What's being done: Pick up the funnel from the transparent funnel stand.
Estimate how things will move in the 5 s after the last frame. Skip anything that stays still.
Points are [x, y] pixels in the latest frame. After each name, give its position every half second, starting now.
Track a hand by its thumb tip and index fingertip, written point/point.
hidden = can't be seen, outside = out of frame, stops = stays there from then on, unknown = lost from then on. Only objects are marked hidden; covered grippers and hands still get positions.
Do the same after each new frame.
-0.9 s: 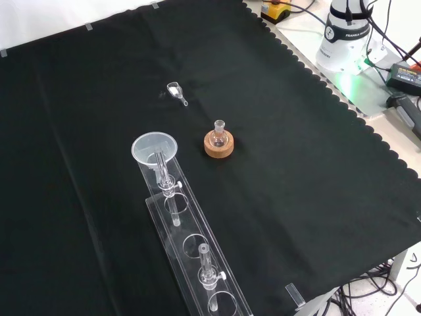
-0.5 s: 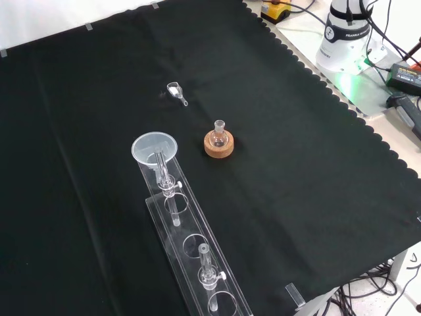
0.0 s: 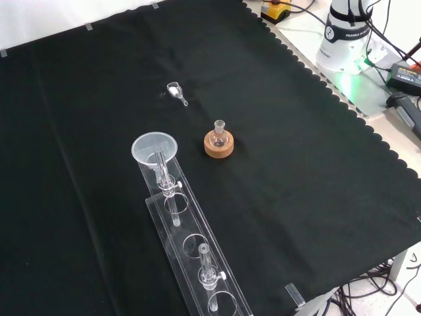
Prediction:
translucent plastic funnel: [155, 152] [155, 152] [155, 152] [155, 152] [155, 152] [159, 151] [166, 150] [172, 144] [179, 138] [180, 106] [188, 25]
transparent funnel stand: [193, 240] [193, 240] [193, 240] [193, 240] [194, 239] [197, 239] [200, 238] [202, 235] [204, 233] stops
glass tube with white stopcock: [168, 188] [168, 187] [168, 187] [168, 187] [169, 186] [174, 185] [178, 184] [182, 182] [187, 180] stops
white five-fingered robot hand: outside [203, 9]/[135, 0] [196, 56]/[127, 43] [190, 117]/[121, 104] [195, 160]/[126, 155] [200, 179]/[132, 175] [200, 179]/[136, 170] [199, 173]/[145, 160] [197, 167]/[154, 151] [195, 134]/[152, 117] [199, 36]/[162, 22]

